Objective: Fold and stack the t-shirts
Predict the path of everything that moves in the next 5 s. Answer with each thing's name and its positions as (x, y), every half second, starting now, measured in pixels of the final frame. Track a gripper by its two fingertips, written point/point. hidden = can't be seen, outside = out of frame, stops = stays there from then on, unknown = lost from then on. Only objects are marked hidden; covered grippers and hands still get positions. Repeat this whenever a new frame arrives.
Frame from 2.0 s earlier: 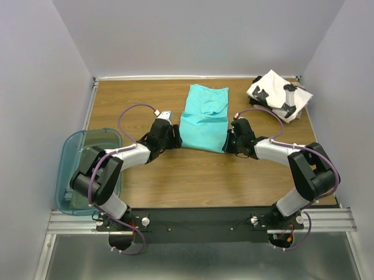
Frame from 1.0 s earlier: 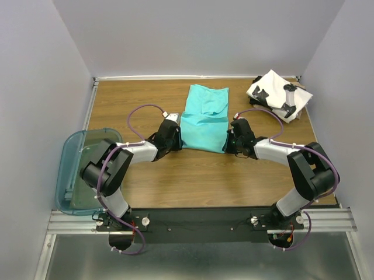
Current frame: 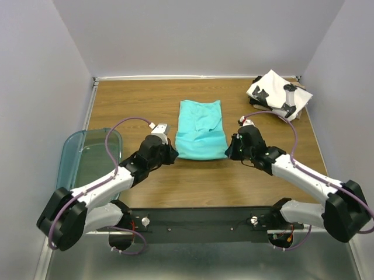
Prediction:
turquoise t-shirt: (201, 131) (202, 140) (203, 144) (203, 145) (204, 140) (204, 134) (203, 136) (204, 148) (208, 144) (210, 137) (212, 134)
robot's left gripper: (178, 153)/(178, 153) (179, 163)/(179, 163) (177, 166)/(177, 166) (184, 161)/(184, 161) (186, 152)/(186, 152) (187, 142)/(187, 142) (187, 152)/(187, 152) (191, 161)/(191, 161) (191, 152)/(191, 152) (187, 144)/(187, 144) (187, 126)/(187, 126)
robot's right gripper: (226, 152)/(226, 152) (227, 166)/(227, 166) (229, 154)/(229, 154) (227, 142)/(227, 142) (230, 132)/(230, 132) (227, 123)/(227, 123) (230, 141)/(230, 141) (229, 149)/(229, 149) (231, 135)/(231, 135) (231, 120)/(231, 120) (230, 110)/(230, 110)

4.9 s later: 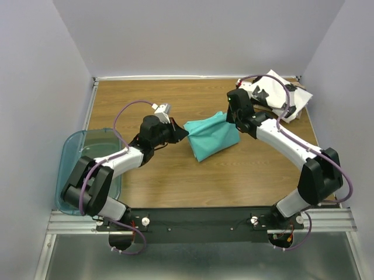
turquoise t-shirt: (212, 135) (213, 129) (214, 124) (214, 124) (214, 124) (214, 124) (216, 124) (218, 126) (222, 123) (230, 115) (235, 94)
robot's left gripper: (188, 132)/(188, 132) (179, 116)/(191, 114) (183, 126)/(195, 126) (186, 132)/(197, 132) (191, 131)/(194, 131) (193, 130)/(193, 130) (196, 131)/(196, 131) (198, 132)/(198, 132) (189, 133)/(198, 135) (184, 119)/(194, 121) (184, 112)/(193, 113)
robot's right gripper: (231, 114)/(231, 114) (219, 102)/(236, 104) (232, 110)/(249, 113) (234, 117)/(248, 121) (231, 121)/(242, 125) (227, 120)/(237, 123) (222, 123)/(230, 125) (224, 128)/(225, 129) (231, 126)/(231, 126) (239, 113)/(239, 113) (242, 85)/(242, 85)

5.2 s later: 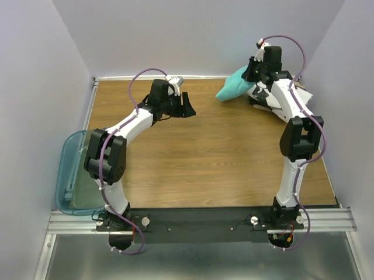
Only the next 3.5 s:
turquoise t-shirt: (237, 83) (252, 60) (262, 83) (267, 87) (273, 91) stops
robot's left gripper: (186, 112)/(195, 113) (186, 112)/(195, 111) (187, 111)/(196, 110) (187, 112)/(196, 111) (187, 110)/(195, 110) (183, 97)/(193, 96) (165, 95)/(177, 94) (158, 100)/(169, 98)
robot's right gripper: (242, 76)/(242, 76) (259, 54)/(259, 54) (270, 79)/(270, 79) (284, 87)/(284, 87) (281, 93)/(298, 98) (284, 89)/(303, 95) (250, 115)/(265, 119) (242, 121)/(257, 123)

